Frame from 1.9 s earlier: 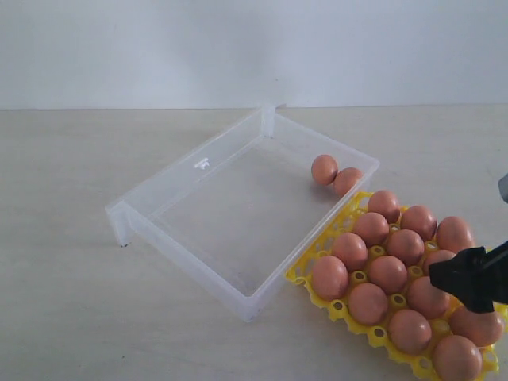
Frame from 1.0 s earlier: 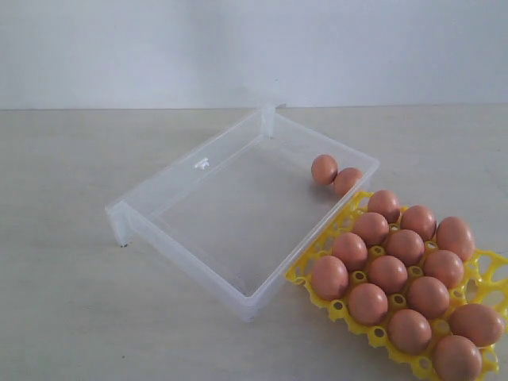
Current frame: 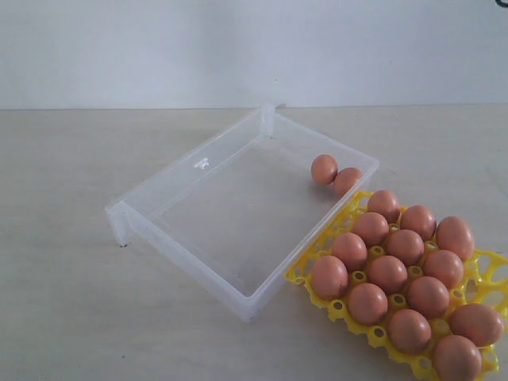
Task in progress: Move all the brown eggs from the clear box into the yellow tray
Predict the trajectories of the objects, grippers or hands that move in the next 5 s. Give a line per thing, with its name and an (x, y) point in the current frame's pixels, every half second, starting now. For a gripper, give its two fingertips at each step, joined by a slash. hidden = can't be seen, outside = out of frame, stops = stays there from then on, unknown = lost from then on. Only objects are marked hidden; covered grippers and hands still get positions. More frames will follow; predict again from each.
brown egg: (324, 169) (324, 169) (324, 169) (324, 169) (324, 169) (324, 169) (313, 167) (301, 157) (292, 149) (292, 147) (290, 145)
robot's right gripper: outside outside outside (470, 74)/(470, 74) (360, 75)/(360, 75) (328, 157)/(354, 145) (296, 168)/(328, 161) (287, 173)/(318, 169) (276, 156)/(306, 157) (294, 162)/(295, 162) (289, 138)/(303, 132)

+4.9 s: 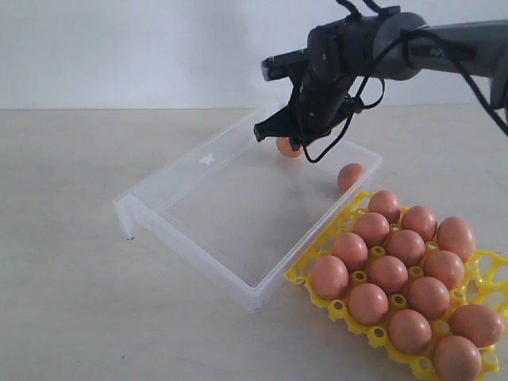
brown egg: (290, 144) (290, 145) (290, 146) (292, 153) (290, 125) hidden hidden (495, 92) (466, 228) (483, 259) (489, 267)
robot's right gripper: (296, 147)/(300, 146) (270, 122)/(303, 108) (271, 147)/(303, 135) (271, 157)/(294, 150) (268, 127)/(294, 124) (482, 111)/outside (499, 123)/outside (455, 105)/(468, 112) (443, 241)/(458, 237) (470, 256)/(495, 258) (474, 266)/(500, 267)

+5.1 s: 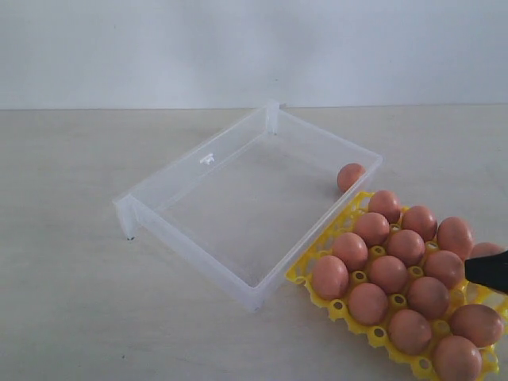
brown egg: (488, 268) (487, 280) (487, 289) stops
robot's right gripper: (471, 268)/(496, 267) (472, 274)/(501, 271) (469, 254)/(498, 254) (484, 213)/(484, 213) outside outside outside (486, 247)/(486, 247) (357, 154)/(357, 154) (317, 140)/(343, 139) (304, 156)/(341, 166)

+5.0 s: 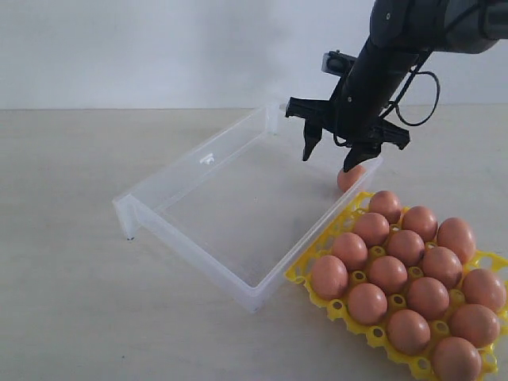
brown egg: (484, 291) (484, 291) (488, 297) (496, 308) stops
brown egg: (352, 178) (351, 178) (348, 178) (350, 162) (347, 115) hidden hidden (506, 81) hidden (506, 262) (506, 269)
clear plastic box: (250, 201) (250, 201) (256, 201) (267, 197) (263, 196) stops
yellow egg tray: (406, 287) (407, 288) (409, 290) (415, 295) stops
robot's right gripper: (305, 156)/(341, 166) (308, 159)/(344, 171) (329, 170)/(366, 178) (333, 181)/(359, 185) (323, 132)/(349, 132) (430, 69)/(463, 71) outside outside outside (486, 250)/(503, 246) (497, 276)/outside

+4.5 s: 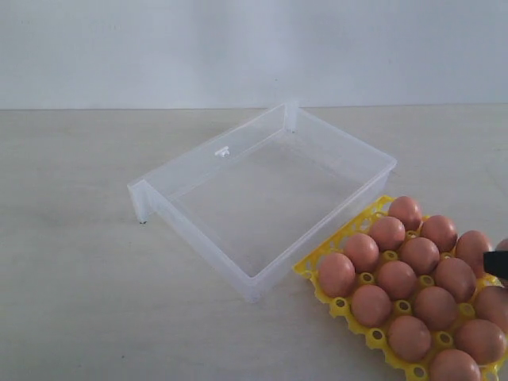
brown egg: (506, 262) (506, 269) (506, 276) stops
robot's right gripper: (487, 257)/(505, 253) (498, 276)/outside (500, 268)/outside (495, 254)/outside outside outside outside outside stops

